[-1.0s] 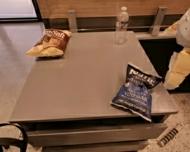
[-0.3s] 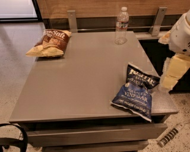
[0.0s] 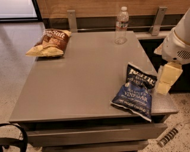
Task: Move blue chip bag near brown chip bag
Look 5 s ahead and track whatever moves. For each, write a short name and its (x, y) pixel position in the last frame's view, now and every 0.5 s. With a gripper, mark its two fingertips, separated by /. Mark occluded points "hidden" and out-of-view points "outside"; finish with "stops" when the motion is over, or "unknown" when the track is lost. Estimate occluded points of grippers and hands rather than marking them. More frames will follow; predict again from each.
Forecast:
blue chip bag: (137, 92) (137, 92) (135, 95) (132, 99) (131, 99) (131, 99) (131, 99) (132, 84) (133, 69) (125, 56) (118, 42)
robot gripper: (159, 94)/(155, 52) (152, 103)/(149, 63) (142, 110)/(141, 73) (135, 114)/(135, 81) (134, 113)/(134, 88) (134, 113)/(135, 101) (134, 113)/(135, 104) (136, 97)/(136, 89) (138, 81)/(137, 74) (131, 67)/(129, 61) (123, 53)/(122, 47)

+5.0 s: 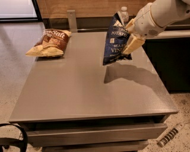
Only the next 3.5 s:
blue chip bag: (118, 42) (115, 38) (109, 29) (98, 22) (91, 20) (86, 20) (83, 21) (82, 20)
robot gripper: (123, 53)/(122, 47) (121, 50)/(120, 44) (114, 39)/(113, 34) (104, 32)/(103, 27) (96, 30)/(95, 25) (90, 29)/(89, 25) (88, 31)/(87, 26) (87, 29)/(86, 25)

